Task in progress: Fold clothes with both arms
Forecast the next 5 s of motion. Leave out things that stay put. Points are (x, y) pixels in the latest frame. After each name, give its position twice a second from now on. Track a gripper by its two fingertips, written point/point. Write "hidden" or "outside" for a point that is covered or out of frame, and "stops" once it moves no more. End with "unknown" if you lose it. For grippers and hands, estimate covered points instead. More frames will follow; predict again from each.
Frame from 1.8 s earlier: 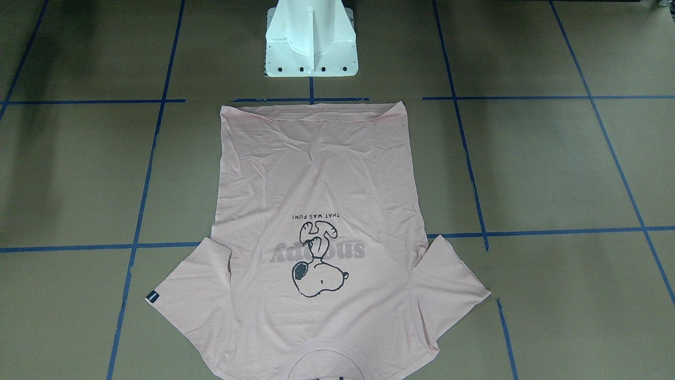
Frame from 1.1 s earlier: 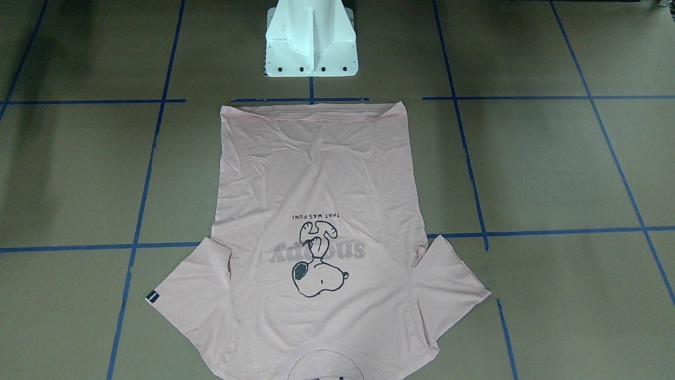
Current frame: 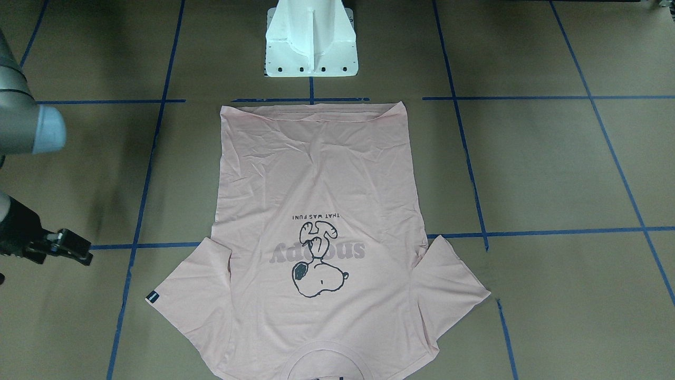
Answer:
robot's left gripper: outside outside outside outside outside outside outside outside outside (650, 183)/(611, 172) (562, 248)/(522, 240)
robot's right gripper: (88, 262)/(45, 261) (148, 301)/(113, 292) (158, 303)/(131, 295) (161, 303)/(141, 297) (157, 302)/(149, 300) (183, 295)/(182, 295) (237, 294)/(236, 294) (249, 307)/(247, 306) (265, 299)/(237, 292) (246, 258)/(208, 252) (220, 221)/(184, 219)

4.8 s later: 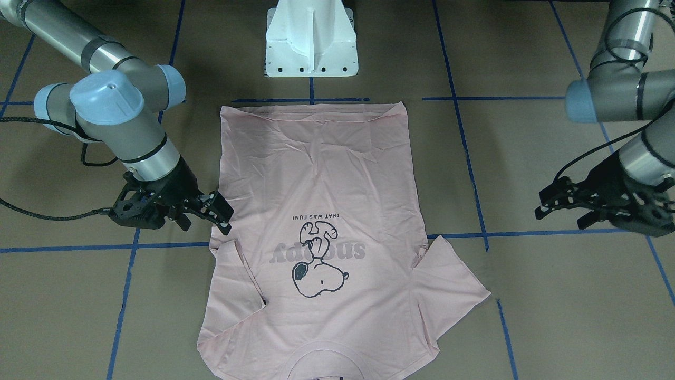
robot's left gripper: (580, 225)/(540, 216) (528, 288)/(490, 283) (497, 297)/(473, 294) (493, 297)/(477, 295) (481, 299)/(481, 299) (426, 298)/(426, 298) (393, 300)/(393, 300) (389, 308)/(388, 308) (402, 280)/(380, 279) (414, 262)/(382, 259) (416, 261)/(384, 258)
robot's right gripper: (228, 234)/(191, 230) (210, 208)/(174, 207) (208, 207)/(172, 205) (209, 207)/(173, 205) (209, 208)/(173, 206) (209, 208)/(173, 206) (209, 208)/(173, 206) (213, 206)/(178, 204) (247, 175)/(217, 170) (259, 123)/(235, 112) (232, 122)/(214, 110)

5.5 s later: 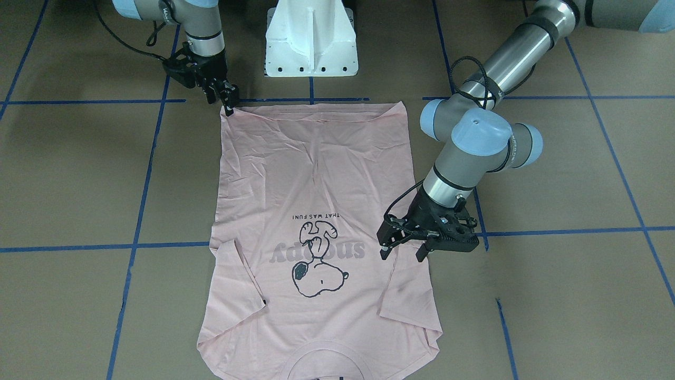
robot's left gripper: (416, 261)/(383, 258) (417, 261)/(383, 258) (408, 242)/(377, 241) (391, 146)/(364, 147) (405, 111)/(381, 117) (413, 109)/(393, 117) (409, 107)/(391, 114) (399, 111)/(397, 112) (396, 104)/(396, 104) (399, 96)/(393, 99) (395, 101)/(381, 108)
robot's right gripper: (230, 116)/(214, 105) (230, 111)/(226, 108) (231, 105)/(231, 105) (226, 102)/(226, 102) (221, 103)/(221, 103) (221, 102)/(221, 102) (222, 101)/(221, 101) (222, 101)/(221, 101) (221, 97)/(221, 97) stops

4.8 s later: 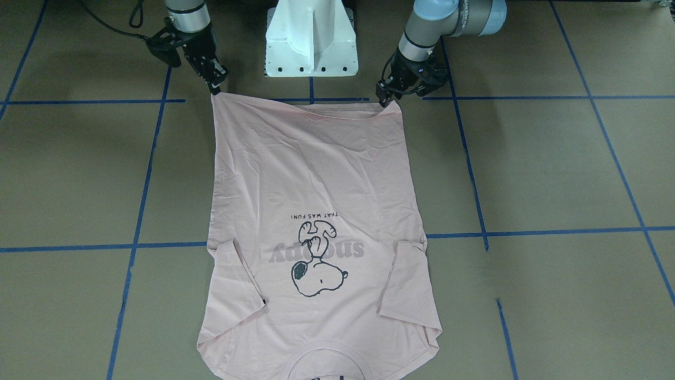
pink Snoopy T-shirt: (316, 247) (316, 247) (316, 246) (314, 231) (314, 230) (315, 249) (315, 263) (315, 268) stops
robot's left gripper: (396, 99)/(382, 106) (395, 103)/(382, 109) (394, 105)/(394, 105) (392, 83)/(392, 83) (395, 71)/(394, 71) (406, 142)/(406, 142) (429, 226)/(429, 227) (429, 268)/(429, 268) (443, 289)/(442, 290) (451, 291)/(436, 296) (465, 266)/(449, 271)
robot's right gripper: (217, 94)/(217, 94) (217, 95)/(217, 94) (217, 94)/(217, 94) (218, 81)/(218, 81) (208, 75)/(207, 75) (208, 153)/(208, 153) (200, 242)/(200, 242) (202, 289)/(202, 289) (203, 304)/(203, 304) (211, 312)/(198, 302) (214, 279)/(196, 267)

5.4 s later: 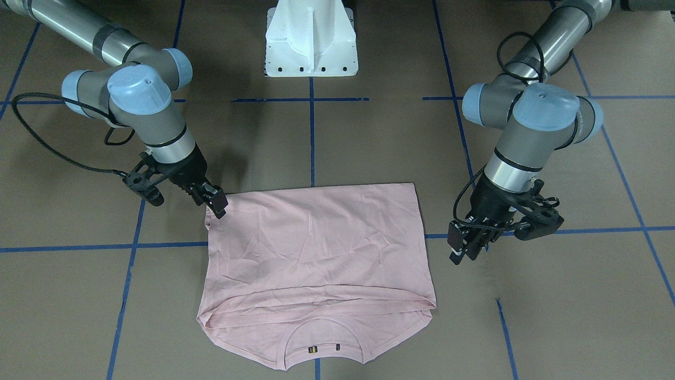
pink Snoopy T-shirt: (316, 272) (316, 272) (316, 272) (316, 272) (298, 240) (279, 207) (267, 181) (263, 172) stops
robot's left gripper: (469, 259)/(453, 263) (471, 259)/(455, 263) (471, 259)/(456, 263) (472, 260)/(456, 264) (470, 259)/(455, 264) (463, 257)/(447, 261) (404, 212)/(389, 216) (386, 161)/(368, 168) (384, 152)/(365, 159) (381, 145)/(362, 153) (381, 146)/(365, 154)
robot's right gripper: (221, 219)/(203, 207) (226, 213)/(208, 201) (222, 214)/(205, 202) (221, 211)/(206, 200) (217, 181)/(216, 180) (213, 105)/(213, 104) (213, 70)/(212, 70) (202, 95)/(180, 86) (193, 107)/(169, 96) stops

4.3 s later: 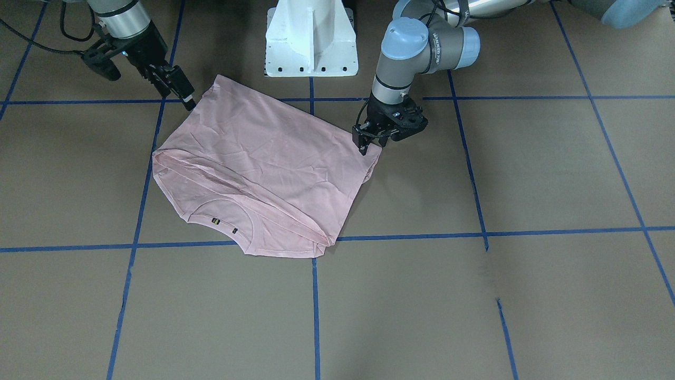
pink Snoopy T-shirt: (263, 172) (263, 172) (263, 172) (266, 173) (290, 182) (308, 213) (319, 234) stops
robot's left gripper: (381, 147)/(362, 154) (381, 145)/(364, 153) (381, 147)/(366, 154) (380, 154)/(380, 154) (403, 192)/(402, 192) (398, 277)/(397, 278) (410, 316)/(400, 320) (435, 254)/(415, 257) (438, 238)/(419, 241) stops
robot's right gripper: (192, 110)/(169, 98) (193, 110)/(169, 98) (193, 110)/(169, 98) (193, 110)/(169, 98) (194, 109)/(171, 98) (195, 110)/(171, 99) (199, 111)/(176, 100) (259, 125)/(231, 114) (295, 122)/(259, 124) (309, 136)/(275, 141) (299, 144)/(265, 149)

